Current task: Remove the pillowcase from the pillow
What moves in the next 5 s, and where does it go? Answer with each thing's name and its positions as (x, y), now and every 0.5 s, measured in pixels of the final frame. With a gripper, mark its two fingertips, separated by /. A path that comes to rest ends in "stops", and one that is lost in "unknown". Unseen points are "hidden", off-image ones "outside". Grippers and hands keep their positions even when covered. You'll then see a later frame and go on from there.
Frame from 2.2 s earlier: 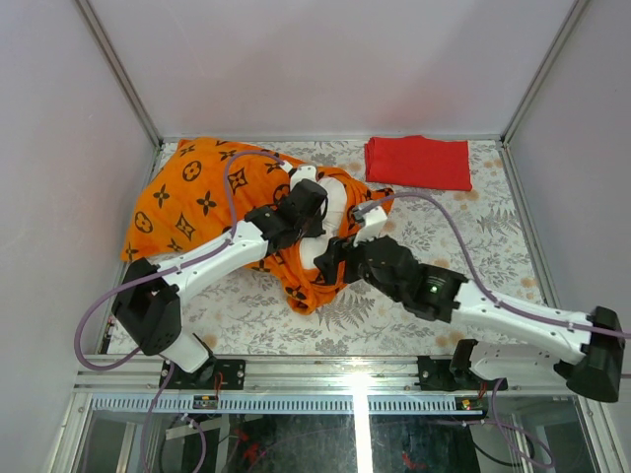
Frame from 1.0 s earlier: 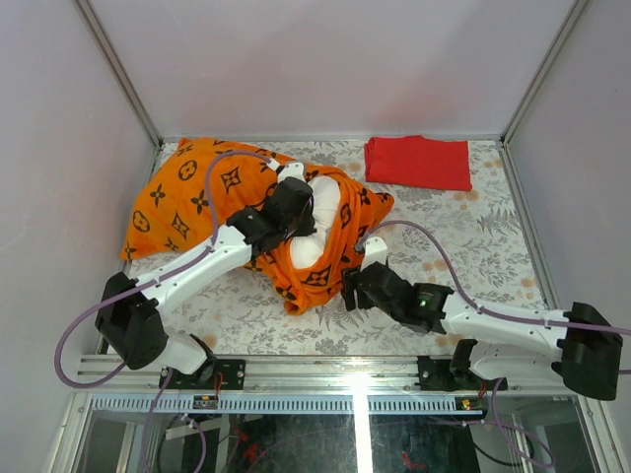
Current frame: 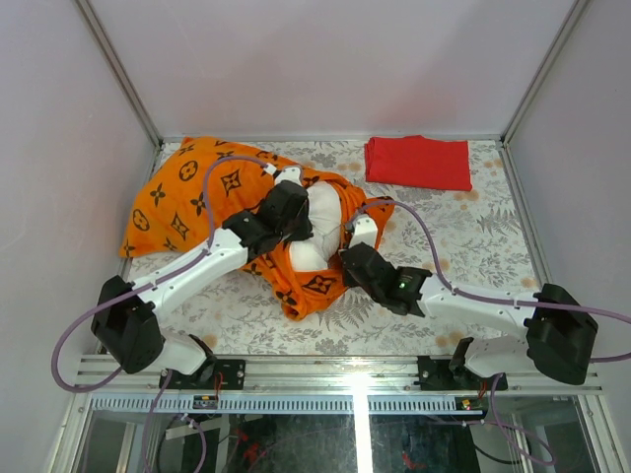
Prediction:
white pillow: (254, 213) (253, 213) (252, 213) (255, 215) (258, 218) (260, 218) (266, 216) stops
orange patterned pillowcase: (246, 212) (246, 215) (246, 214) (248, 218) (251, 223) stops
robot's left gripper: (306, 226)/(308, 226) (291, 218)/(293, 217) (301, 214)/(303, 212) (299, 201)/(301, 200) (313, 212)/(315, 212) (310, 222)/(312, 222) (296, 216)/(298, 216) (283, 218)/(285, 217) (281, 215)/(284, 215) (295, 213)/(298, 213) (315, 219)/(318, 219)
robot's right gripper: (343, 264)/(343, 264) (336, 279)/(336, 279) (327, 279)/(327, 279) (325, 277)/(353, 266) (345, 251)/(376, 238) (359, 220)/(373, 218) (385, 239)/(385, 239) (379, 250)/(379, 250) (379, 243)/(400, 251) (388, 226)/(405, 236) (348, 227)/(362, 236)

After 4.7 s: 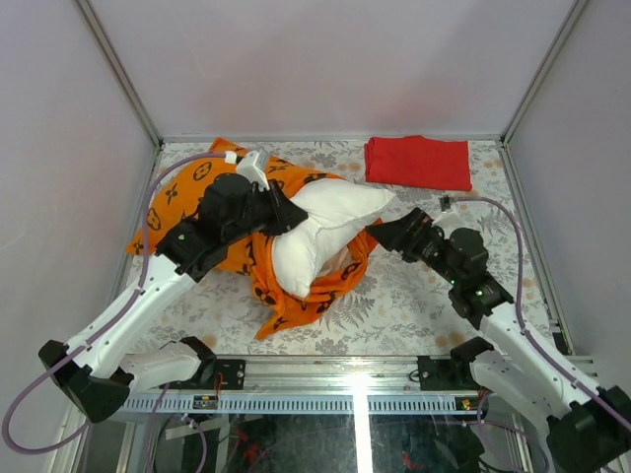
white pillow: (268, 217) (270, 219) (274, 214) (279, 209) (287, 215) (301, 223) (307, 225) (315, 232) (321, 242) (321, 248) (321, 241)
orange patterned pillowcase: (249, 224) (251, 225) (253, 222) (256, 218) (257, 221) (263, 225) (268, 225) (273, 228) (289, 235) stops
robot's left gripper: (306, 215)/(308, 215) (320, 219)/(323, 219) (322, 203)/(324, 203) (325, 199)/(327, 199) (344, 215)/(346, 215) (362, 244)/(365, 244) (376, 257)/(378, 257) (350, 265)/(381, 271) (277, 224)/(313, 225) (266, 221)/(290, 217) (265, 213)/(266, 212)
robot's right gripper: (367, 227)/(383, 235) (344, 217)/(357, 226) (353, 217)/(362, 230) (350, 216)/(358, 231) (349, 215)/(360, 227) (358, 223)/(375, 236) (365, 225)/(380, 236) (377, 238)/(380, 239) (381, 250)/(386, 252) (385, 263)/(391, 264) (382, 257)/(388, 258)

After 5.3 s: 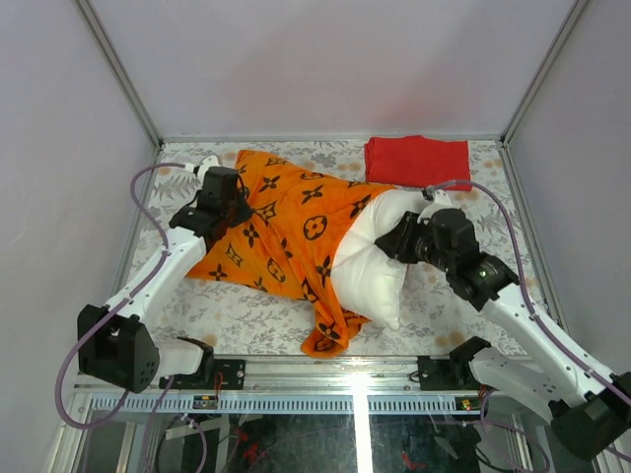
white pillow: (320, 236) (316, 235) (315, 235) (315, 236) (315, 237) (312, 230) (317, 232) (328, 226) (337, 217) (352, 216) (365, 210)
orange patterned pillowcase: (284, 235) (271, 233) (267, 233) (271, 233) (276, 233) (274, 231) (270, 232) (266, 229) (277, 224) (286, 223) (293, 221)
robot's left gripper: (246, 209)/(247, 209) (210, 209)/(210, 208) (183, 227)/(202, 200) (225, 201)/(251, 181) (260, 216)/(286, 200) (262, 208)/(271, 204) (258, 204)/(259, 203) (229, 210)/(246, 193) (196, 237)/(219, 212) (205, 253)/(215, 242) (196, 243)/(196, 242)
robot's right gripper: (377, 241)/(383, 242) (367, 235)/(371, 236) (372, 236)/(377, 238) (378, 238)/(384, 241) (372, 249)/(377, 252) (364, 228)/(371, 230) (366, 233)/(372, 235) (385, 222)/(390, 225) (396, 206)/(399, 210) (403, 209)/(405, 213) (420, 199)/(421, 204)

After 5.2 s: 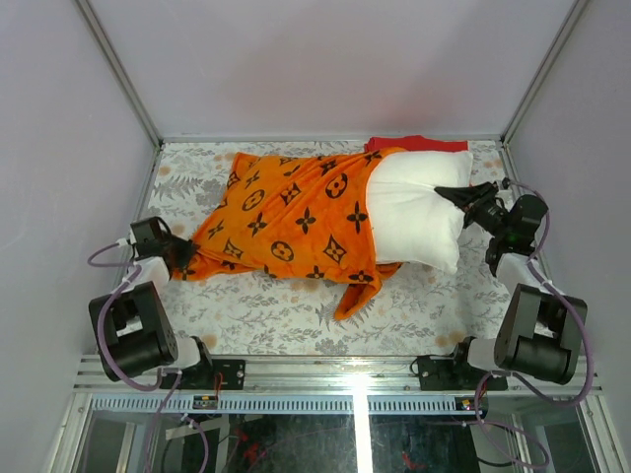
white pillow: (371, 208) (382, 205) (370, 212) (362, 213) (355, 216) (353, 219) (349, 221) (345, 219) (345, 228) (347, 225) (355, 226)
orange patterned pillowcase: (296, 220) (313, 214) (303, 217) (285, 216) (280, 217) (282, 221) (277, 225) (275, 227) (261, 243) stops
robot's left gripper: (194, 246)/(195, 245) (221, 215)/(248, 196) (297, 216)/(330, 215) (260, 207)/(261, 207) (221, 218)/(250, 202) (263, 181)/(299, 173) (327, 161)/(358, 161) (301, 164)/(301, 164) (212, 178)/(243, 160) (212, 192)/(243, 175) (229, 203)/(230, 202)
robot's right gripper: (437, 187)/(435, 193) (449, 187)/(449, 192) (431, 199)/(433, 204) (424, 203)/(427, 208) (422, 206)/(424, 210) (413, 211)/(416, 215) (408, 218)/(412, 221) (408, 215)/(412, 218) (411, 212)/(415, 215) (413, 205)/(416, 209) (422, 202)/(425, 206)

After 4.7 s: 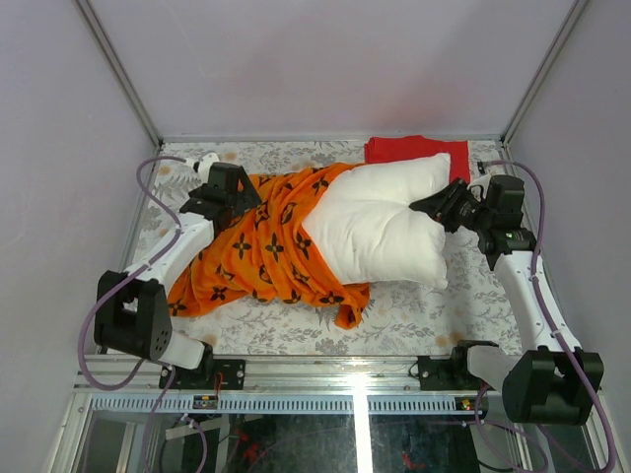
white pillow: (347, 225) (359, 226) (367, 227) (367, 229) (359, 230) (364, 228) (360, 228) (358, 229) (360, 224) stops
orange patterned pillowcase: (262, 243) (267, 246) (276, 246) (280, 247) (259, 245) (269, 245) (267, 244) (264, 242) (262, 240) (258, 238) (257, 237)
robot's left gripper: (220, 213)/(251, 197) (215, 210)/(215, 210) (214, 209)/(242, 189) (268, 227)/(290, 222) (221, 228)/(222, 227) (258, 232)/(289, 220) (280, 238)/(285, 236) (223, 244)/(241, 227) (321, 270)/(360, 277) (371, 277)/(404, 302) (402, 263)/(424, 297)
robot's right gripper: (412, 205)/(415, 208) (432, 205)/(434, 209) (440, 207)/(441, 212) (440, 210)/(442, 215) (432, 214)/(434, 218) (442, 211)/(444, 215) (440, 212)/(443, 216) (431, 215)/(433, 220) (430, 207)/(434, 211) stops

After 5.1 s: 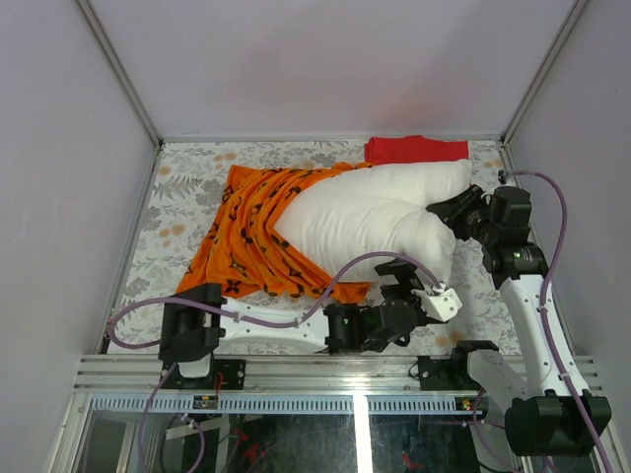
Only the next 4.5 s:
white pillow: (359, 220) (344, 202) (315, 153) (323, 142) (316, 130) (263, 136) (255, 163) (247, 180) (244, 180) (266, 166)
orange patterned pillowcase: (256, 236) (258, 220) (233, 192) (266, 211) (251, 232) (262, 254) (247, 278) (241, 291) (258, 282) (276, 275)
robot's left gripper: (401, 255)/(422, 288) (387, 222)/(389, 223) (303, 151)/(306, 151) (310, 134)/(313, 134) (296, 127)/(299, 126) (210, 132)/(213, 132) (207, 157)/(210, 157) (234, 166)/(236, 168) (179, 174)/(182, 174) (206, 164)/(209, 164)
robot's right gripper: (429, 207)/(433, 211) (426, 196)/(434, 204) (413, 197)/(430, 210) (334, 245)/(354, 250) (314, 221)/(314, 221) (314, 238)/(329, 240) (306, 171)/(327, 168) (284, 205)/(289, 205) (351, 226)/(351, 226) (362, 200)/(380, 210)

